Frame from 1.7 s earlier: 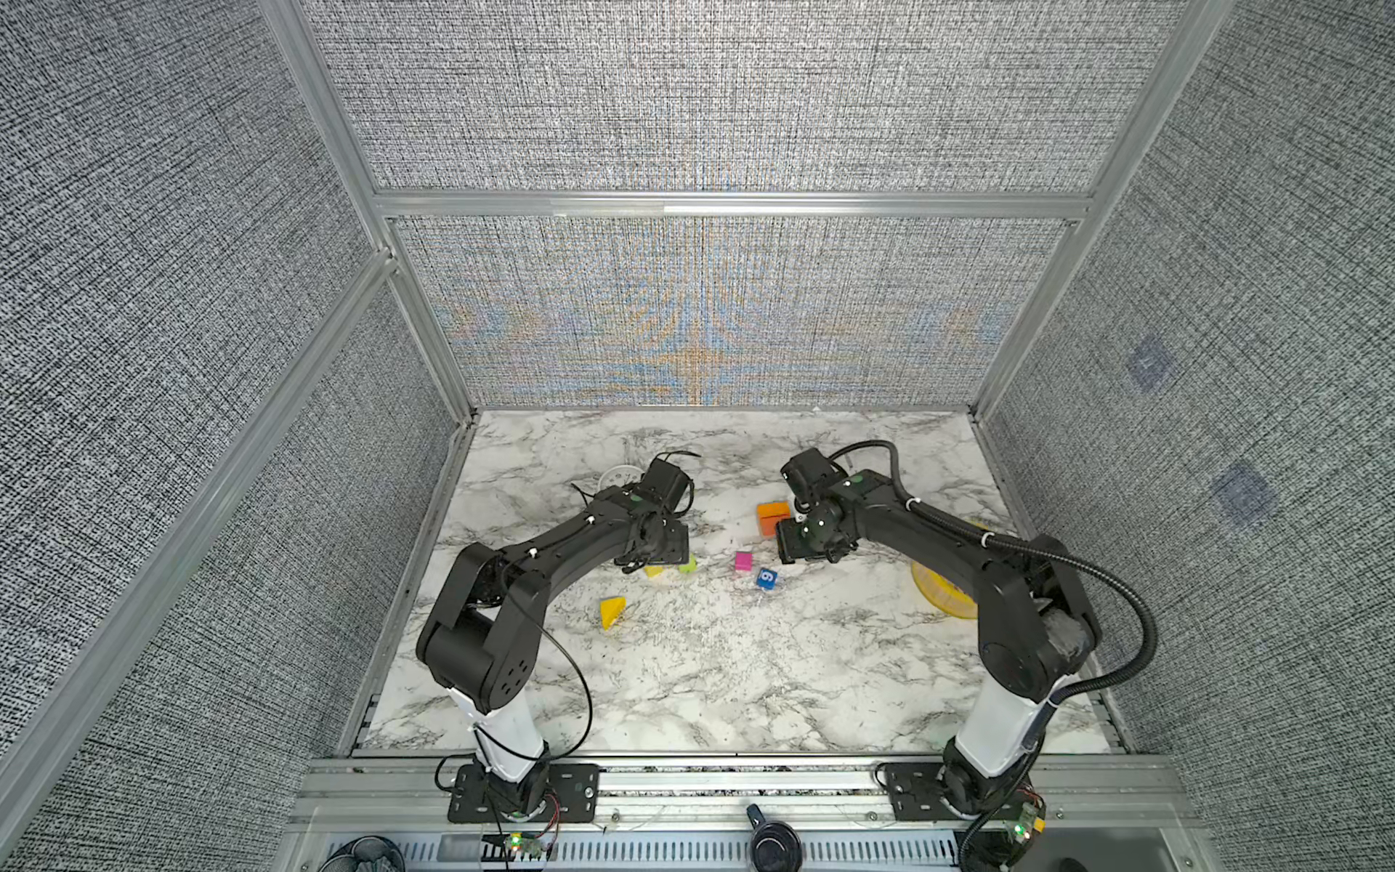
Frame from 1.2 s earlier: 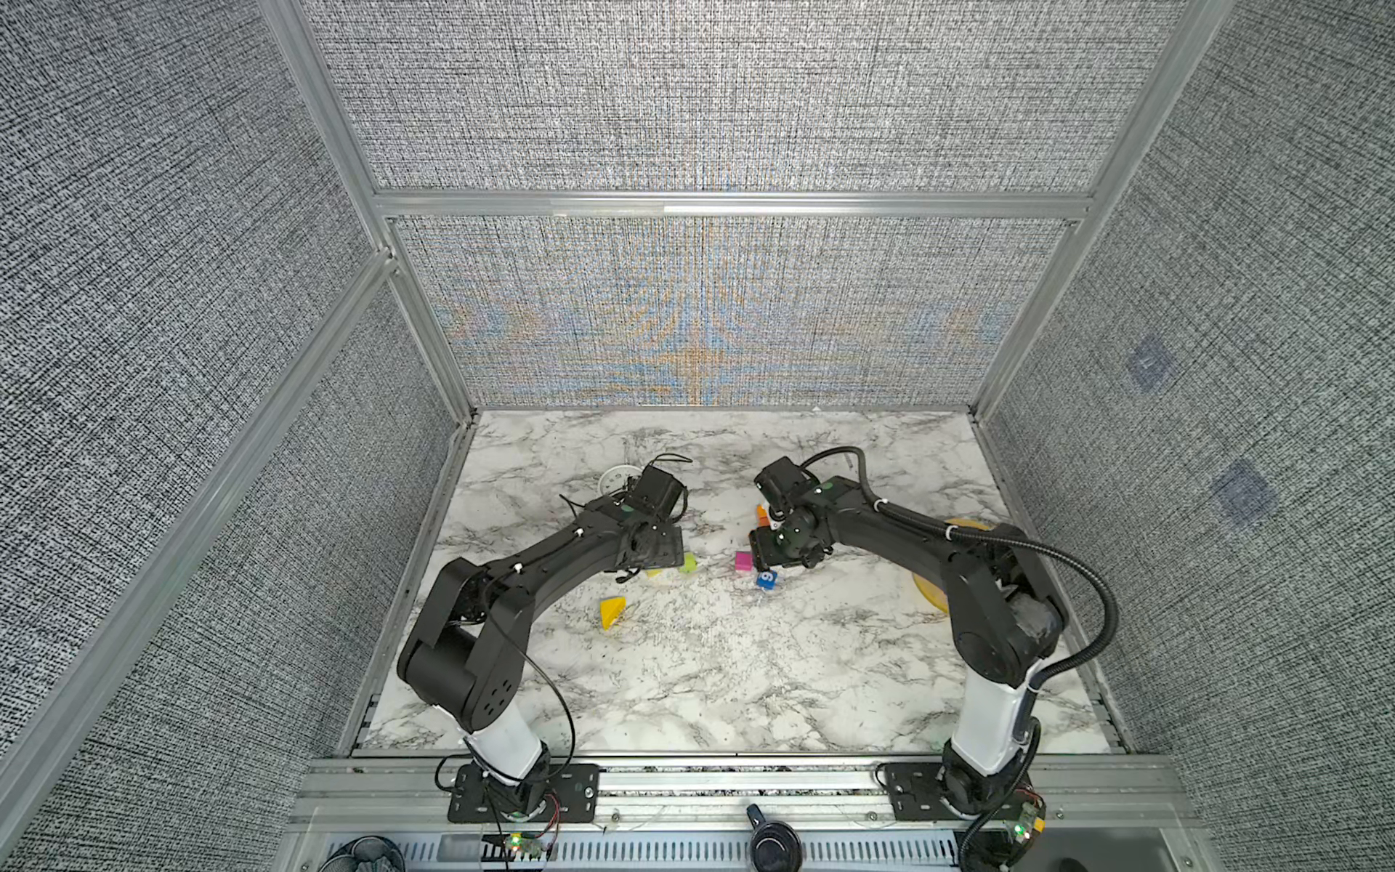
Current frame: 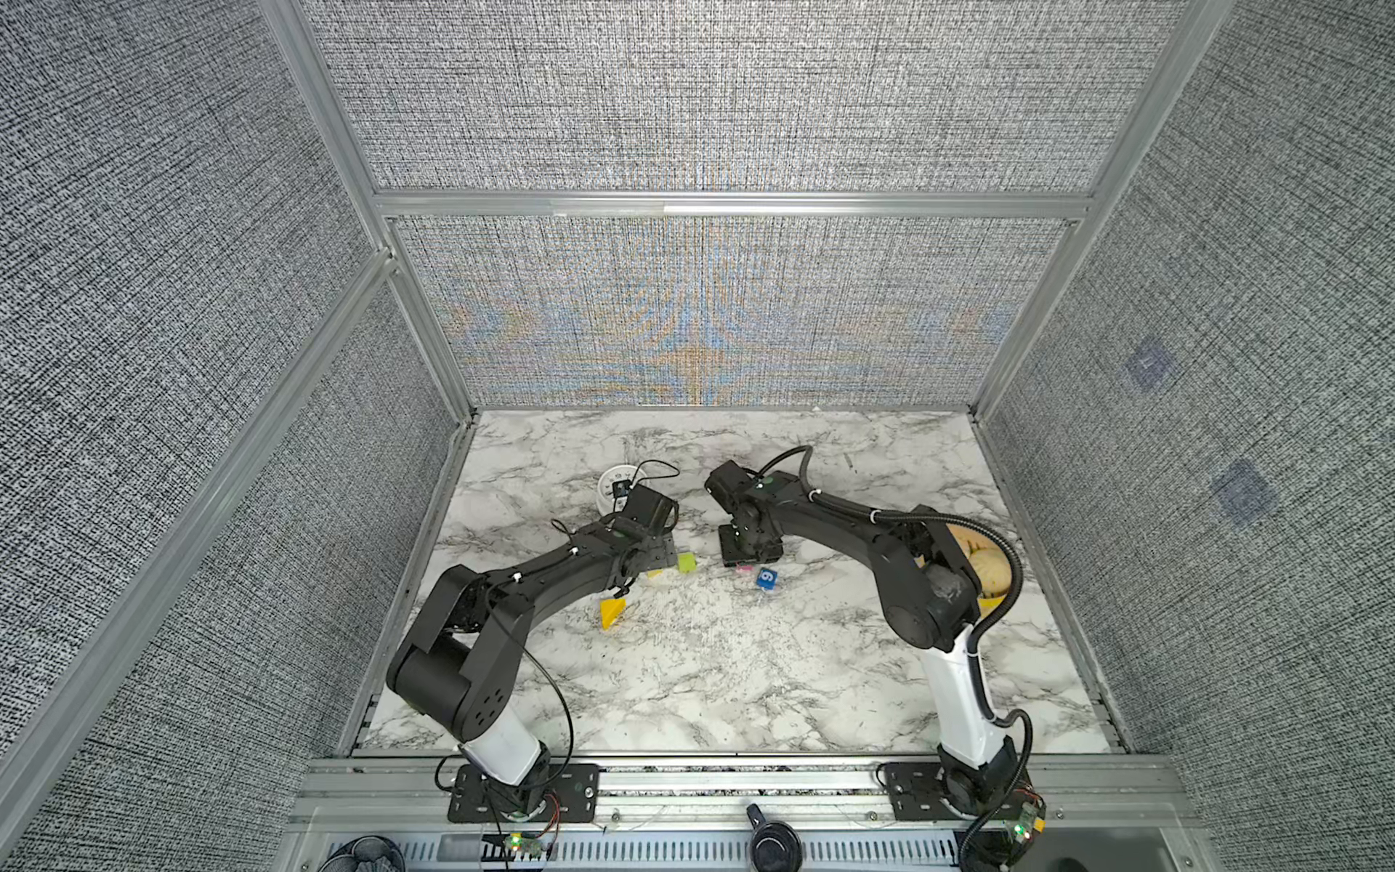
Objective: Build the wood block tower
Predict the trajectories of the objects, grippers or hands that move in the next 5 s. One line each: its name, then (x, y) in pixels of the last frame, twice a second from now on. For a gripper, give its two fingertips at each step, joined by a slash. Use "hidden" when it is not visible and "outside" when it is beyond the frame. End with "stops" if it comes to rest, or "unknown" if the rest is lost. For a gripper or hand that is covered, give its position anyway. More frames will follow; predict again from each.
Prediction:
pink block: (743, 562) (742, 560) (741, 558) hidden hidden (776, 508) (777, 509) (778, 511) (778, 512) (778, 512) hidden
robot's left gripper: (614, 554)/(661, 546) (615, 554)/(662, 546) (617, 548)/(665, 539) (636, 512)/(683, 505) stops
robot's right gripper: (731, 561)/(756, 558) (731, 562)/(746, 560) (732, 544)/(747, 542) (753, 510)/(768, 508) (764, 499)/(778, 496) (764, 504)/(778, 501) (765, 507)/(780, 504) (767, 507)/(783, 504) (766, 507)/(782, 504) (760, 505)/(790, 500) (773, 523)/(797, 518)

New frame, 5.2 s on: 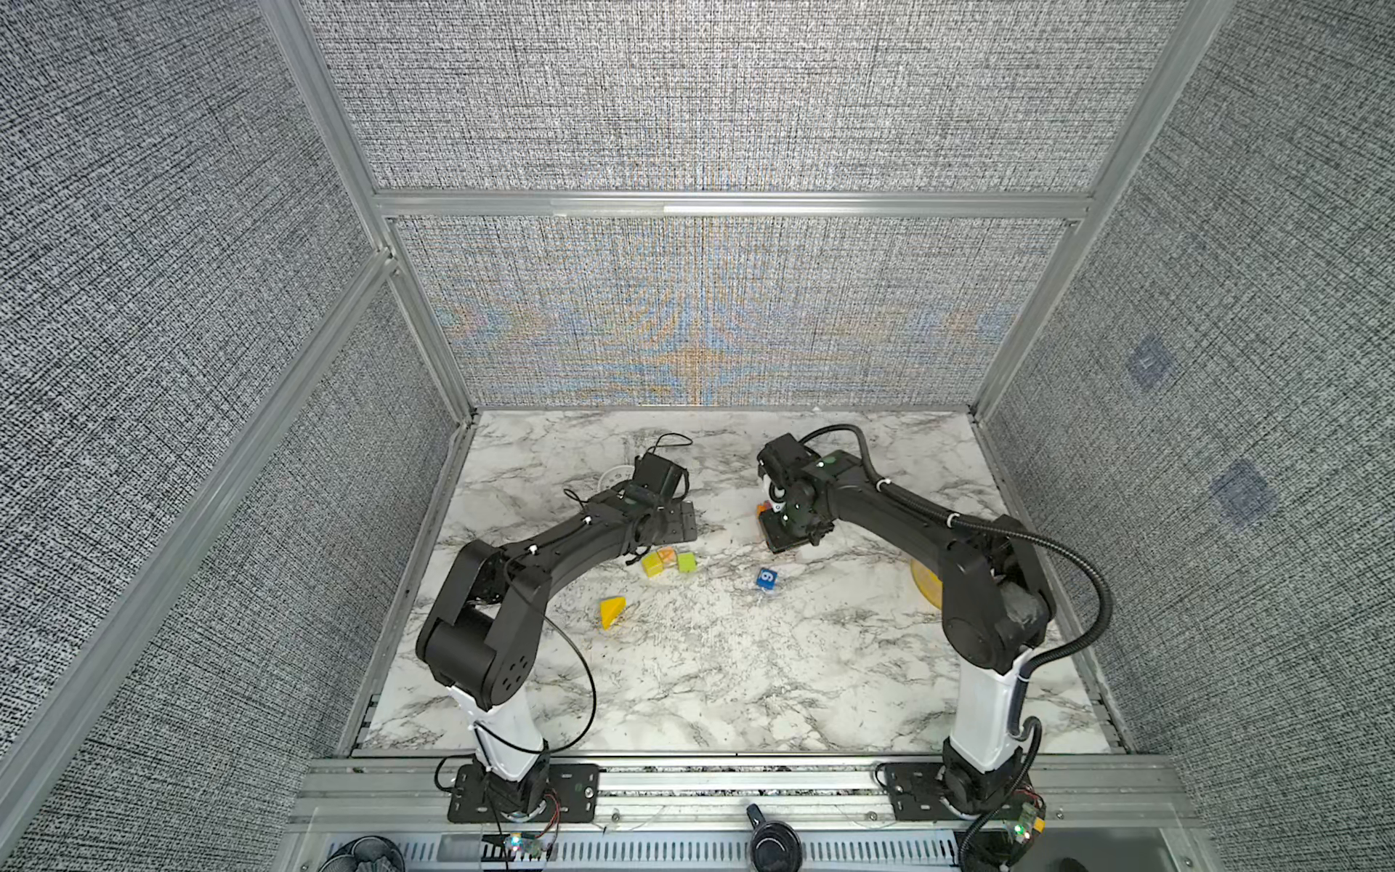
blue number block: (765, 580) (765, 580) (765, 580) hidden hidden hidden hidden hidden hidden (785, 523) (783, 522)
robot's left gripper: (636, 529)/(686, 523) (638, 546)/(688, 539) (640, 547)/(690, 540) (640, 547)/(690, 539) (633, 552)/(684, 543) (624, 556)/(677, 546) (636, 542)/(688, 535) (635, 529)/(689, 523) (631, 516)/(685, 511) stops
robot's right gripper: (770, 545)/(793, 538) (761, 575)/(784, 563) (756, 576)/(779, 563) (761, 579)/(780, 568) (770, 581)/(784, 575) (761, 582)/(784, 574) (764, 584)/(783, 578) (761, 556)/(775, 552) (773, 531)/(788, 528) stops

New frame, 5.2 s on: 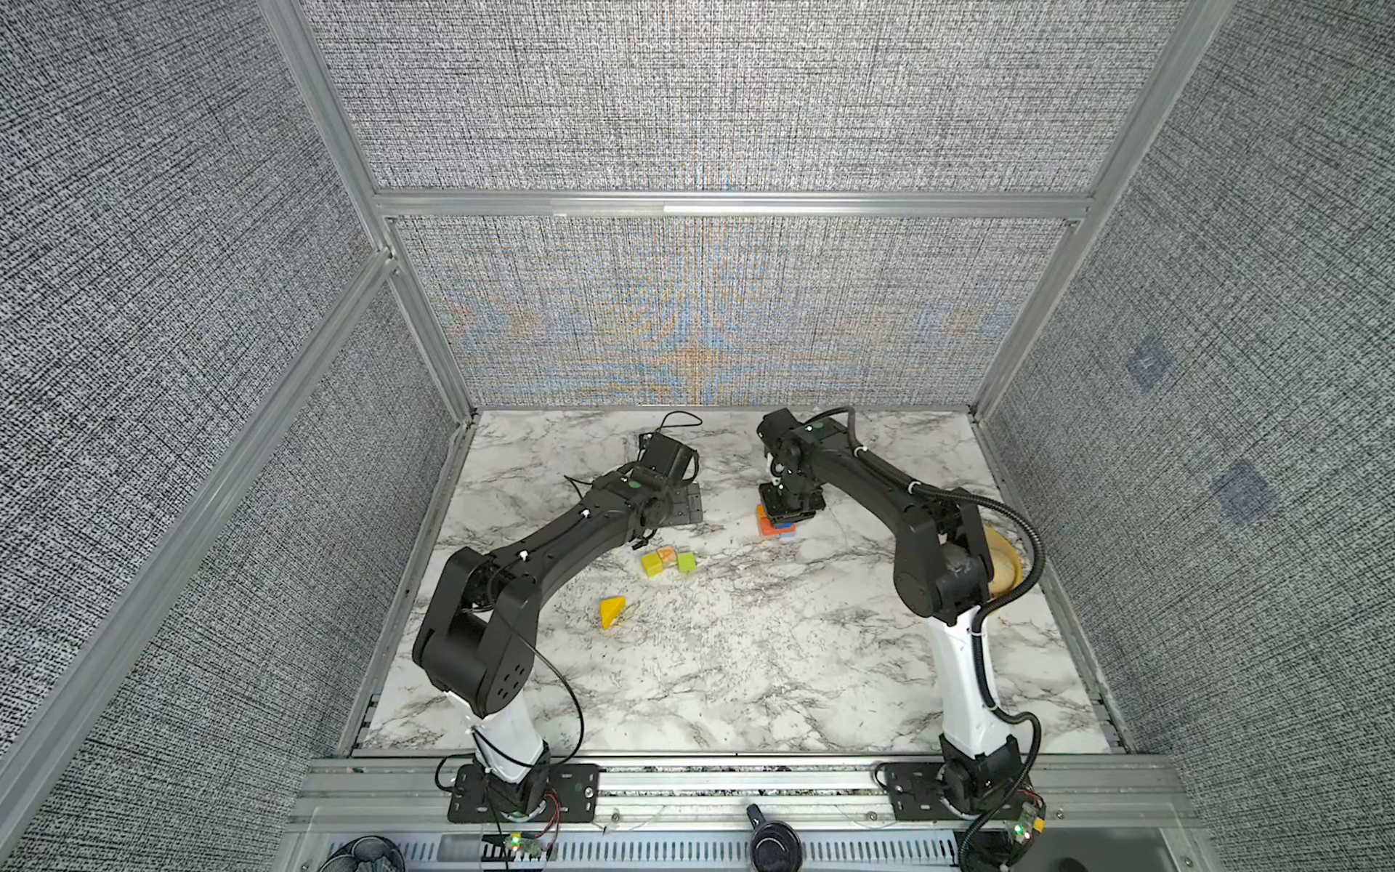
robot's left gripper: (637, 509)/(689, 503) (637, 508)/(689, 503) (639, 507)/(691, 501) (639, 508)/(691, 503) (639, 507)/(690, 502) (640, 508)/(691, 502) (636, 504)/(689, 498) (610, 537)/(664, 530) (582, 568)/(636, 556) stops
robot's right gripper: (775, 523)/(789, 521) (772, 525)/(786, 522) (771, 525)/(786, 523) (771, 525)/(786, 522) (772, 523)/(788, 521) (769, 523)/(791, 519) (766, 522)/(790, 517) (728, 537)/(751, 530) (691, 550)/(716, 542) (681, 565)/(707, 556) (675, 569)/(700, 559)

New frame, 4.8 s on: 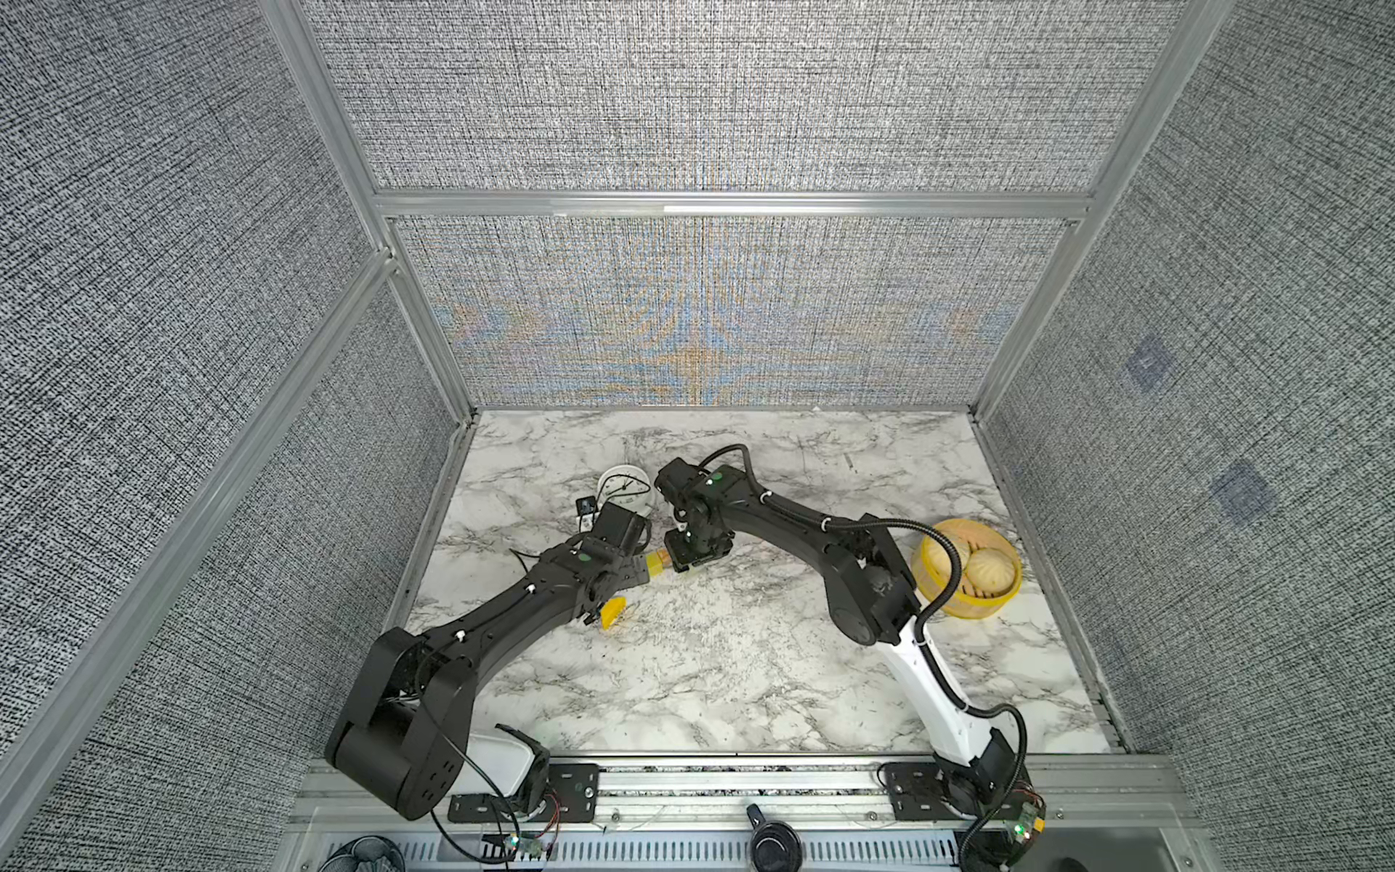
robot's left gripper: (576, 575)/(630, 562) (574, 575)/(629, 562) (575, 574)/(629, 561) (584, 558)/(638, 546) (595, 546)/(648, 536) stops
robot's right gripper: (676, 569)/(701, 559) (684, 567)/(702, 560) (695, 560)/(707, 555) (724, 530)/(737, 526) (757, 514)/(770, 511) (767, 504)/(780, 502) (770, 501)/(784, 499) (770, 505)/(783, 503) (769, 507)/(784, 505) (765, 506)/(786, 504) (756, 496)/(786, 491)

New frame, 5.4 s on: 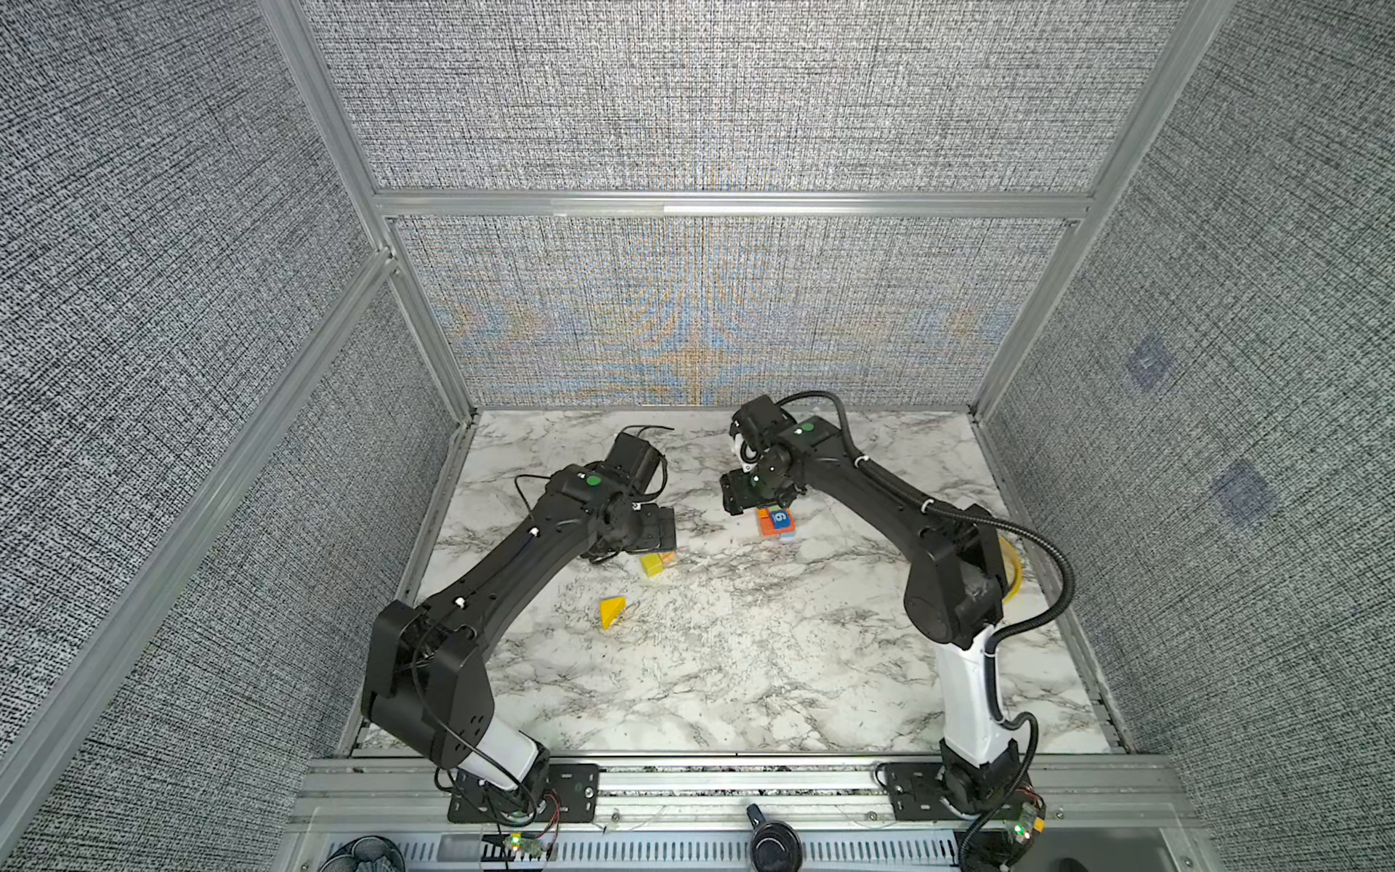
wooden block with orange print: (667, 558) (667, 558) (667, 558) (667, 558) hidden hidden hidden hidden hidden (787, 510) (785, 512)
robot's left gripper: (609, 544)/(666, 539) (593, 568)/(648, 551) (576, 590)/(625, 563) (574, 583)/(622, 556) (576, 583)/(624, 556) (579, 581)/(626, 553) (584, 580)/(630, 552) (596, 570)/(643, 545) (601, 560)/(650, 539) stops
robot's right gripper: (726, 506)/(761, 498) (693, 525)/(729, 517) (656, 547)/(692, 536) (655, 546)/(684, 536) (659, 554)/(686, 543) (680, 549)/(690, 543) (704, 527)/(716, 522) (751, 515)/(764, 511) (778, 514)/(791, 511) stops

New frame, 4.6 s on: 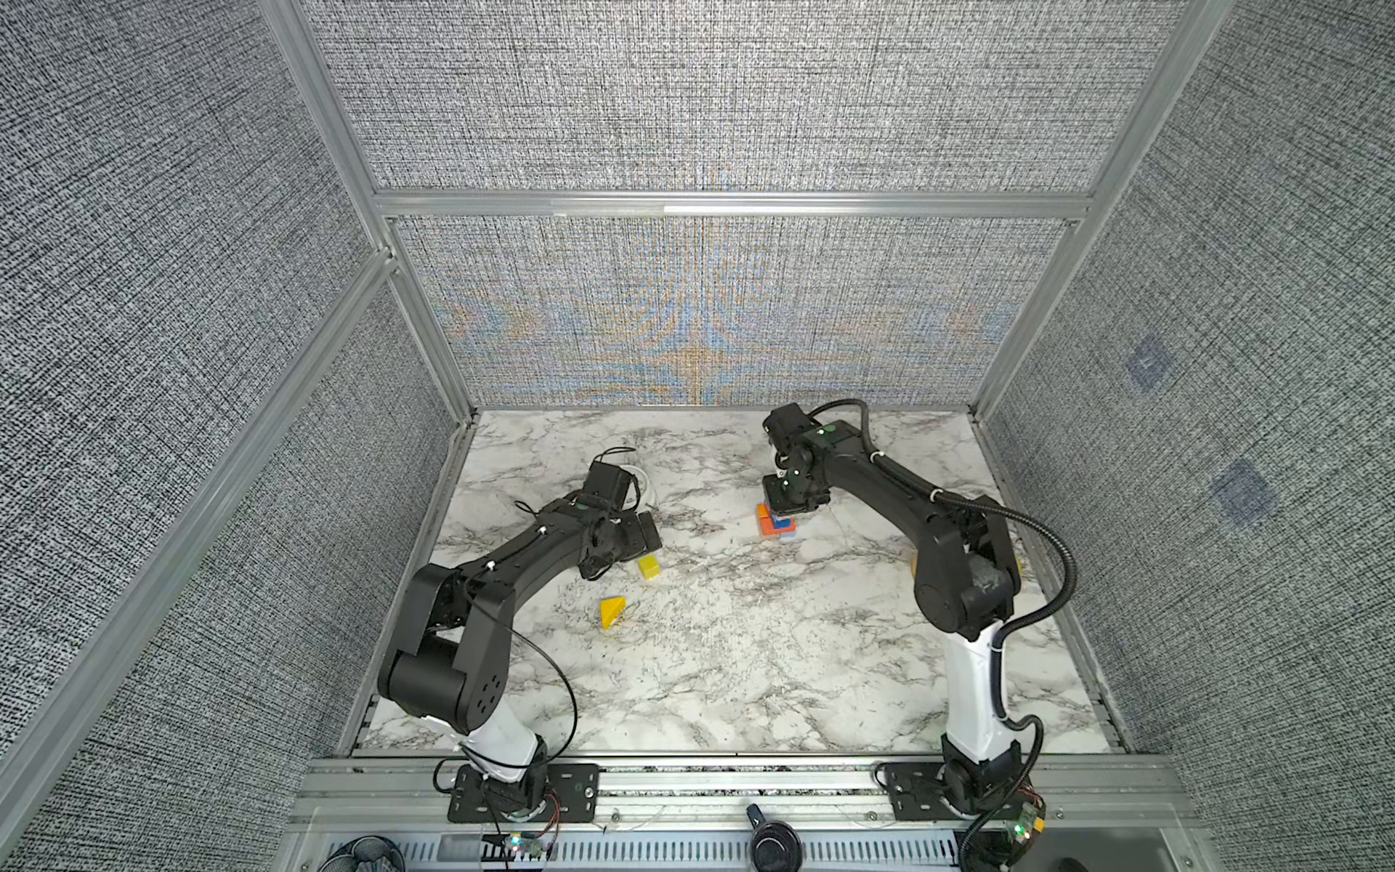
robot's left gripper: (605, 560)/(653, 540) (605, 558)/(654, 538) (605, 560)/(653, 540) (605, 560)/(653, 541) (604, 562)/(652, 542) (604, 563)/(652, 542) (603, 559)/(650, 544) (622, 556)/(665, 548) (638, 561)/(671, 555) (647, 564)/(665, 561) (653, 551)/(668, 549)

